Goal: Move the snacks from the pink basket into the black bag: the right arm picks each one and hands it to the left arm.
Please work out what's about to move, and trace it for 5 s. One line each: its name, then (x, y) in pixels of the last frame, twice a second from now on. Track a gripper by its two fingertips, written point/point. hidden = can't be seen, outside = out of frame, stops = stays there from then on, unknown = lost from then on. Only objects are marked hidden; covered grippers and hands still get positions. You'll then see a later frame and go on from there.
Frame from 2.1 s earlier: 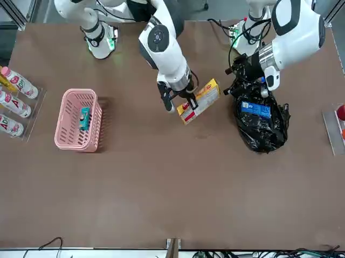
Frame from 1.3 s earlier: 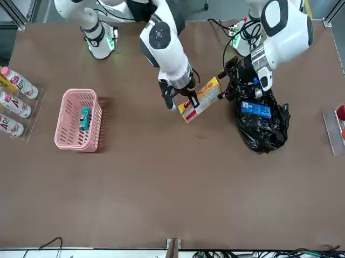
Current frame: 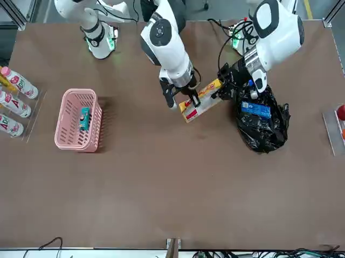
yellow snack box: (201, 100) (203, 102) (204, 103) (221, 107) (251, 104) (271, 97) (277, 96) (280, 98) (279, 100) (273, 105) (270, 109)
left gripper: (198, 106)/(196, 105) (197, 110)/(194, 106) (197, 113)/(193, 108) (186, 118)/(183, 112) (170, 122)/(171, 115) (153, 128)/(156, 119) (135, 133)/(137, 123) (117, 135)/(119, 124) (104, 133)/(105, 121) (94, 130)/(94, 118) (84, 126)/(84, 114)
right gripper: (212, 97)/(217, 84) (213, 98)/(218, 87) (214, 100)/(219, 91) (232, 103)/(235, 96) (262, 101)/(264, 95) (281, 96)/(284, 91) (287, 96)/(289, 91) (291, 97)/(293, 93) (289, 100)/(291, 96) (282, 105)/(284, 101) (278, 110)/(280, 105)

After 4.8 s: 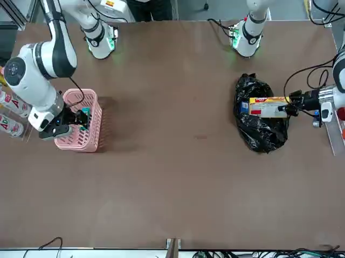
yellow snack box: (270, 108) (270, 111) (267, 116) (265, 123) stops
left gripper: (88, 128)/(88, 116) (79, 122)/(79, 111) (79, 120)/(77, 110) (83, 120)/(82, 110) (84, 120)/(83, 110) (85, 119)/(85, 109) (87, 120)/(88, 111) (89, 121)/(90, 112) (89, 122)/(91, 113) stops
right gripper: (278, 109)/(280, 104) (278, 113)/(280, 108) (277, 118)/(280, 110) (282, 123)/(282, 108) (296, 119)/(299, 105) (306, 113)/(313, 101) (305, 108)/(310, 101) (307, 100)/(311, 92) (300, 97)/(302, 87) (298, 97)/(299, 87) (299, 99)/(300, 89)

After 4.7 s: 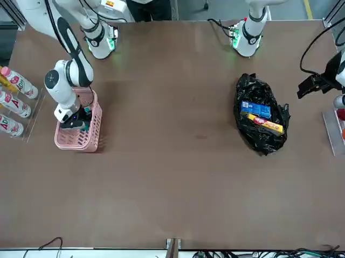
left gripper: (89, 123)/(92, 113) (89, 124)/(93, 113) (89, 124)/(93, 113) (87, 125)/(91, 114) (86, 125)/(91, 115) (85, 125)/(91, 116) (84, 126)/(91, 117) (84, 126)/(91, 117) (84, 126)/(90, 118) (83, 123)/(90, 120) (82, 121)/(89, 122)
right gripper: (298, 97)/(299, 87) (299, 100)/(300, 90) (300, 103)/(301, 95) (292, 105)/(294, 98) (290, 106)/(292, 100) (287, 108)/(290, 102) stops

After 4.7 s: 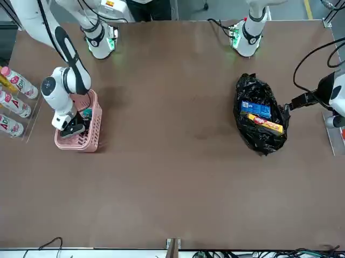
teal snack pack: (86, 119) (86, 119) (86, 119) (87, 119) (86, 119) (85, 118) (83, 118) (79, 116) (82, 112) (98, 108) (118, 104)
left gripper: (82, 121)/(89, 122) (82, 120)/(89, 123) (83, 119)/(88, 123) (83, 118)/(87, 123) (82, 118)/(85, 123) (80, 117)/(83, 124) (77, 118)/(79, 124) (73, 117)/(74, 123) (75, 115)/(76, 119) (91, 112)/(91, 115) (110, 108)/(109, 111)
right gripper: (286, 109)/(288, 104) (286, 109)/(288, 104) (289, 109)/(290, 104) (291, 109)/(292, 103) (292, 109)/(293, 103) (292, 109)/(294, 103) (293, 109)/(294, 103) (293, 109)/(295, 103) (291, 110)/(293, 103) (285, 113)/(288, 107) (280, 118)/(282, 113)

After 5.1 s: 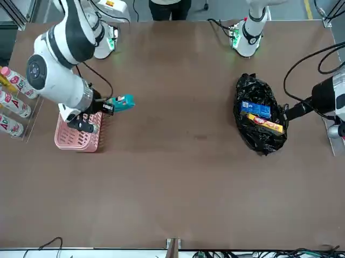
teal snack pack: (122, 103) (144, 100) (164, 98) (178, 100) (191, 100) (199, 100) stops
left gripper: (114, 108)/(113, 110) (136, 103)/(134, 105) (156, 100)/(154, 103) (169, 101)/(167, 104) (183, 101)/(180, 103) (192, 100)/(190, 102) stops
right gripper: (279, 119)/(281, 113) (273, 123)/(276, 115) (263, 128)/(266, 107) (238, 129)/(242, 104) (220, 129)/(224, 102) (206, 127)/(208, 99) (205, 122)/(206, 97) (206, 118)/(206, 94) (203, 114)/(203, 92) (202, 112)/(201, 95) (201, 107)/(201, 97)

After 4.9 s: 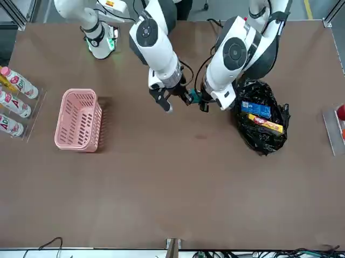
teal snack pack: (201, 98) (201, 98) (219, 100) (237, 102) (250, 103) (256, 103) (263, 104) (266, 104) stops
left gripper: (192, 100)/(190, 102) (192, 101)/(190, 103) (187, 106)/(187, 105) (182, 112)/(184, 106) (168, 117)/(170, 109) (138, 121)/(140, 112) (109, 125)/(109, 114) (83, 126)/(82, 114) (65, 117)/(63, 104) (53, 103)/(50, 89) (48, 98)/(45, 85)
right gripper: (201, 107)/(201, 97) (202, 108)/(201, 98) (221, 108)/(220, 99) (239, 109)/(238, 100) (252, 110)/(252, 101) (258, 110)/(258, 101) (264, 111)/(264, 101) (269, 113)/(269, 99) (272, 115)/(274, 94) (280, 111)/(282, 92) (287, 103)/(290, 87)

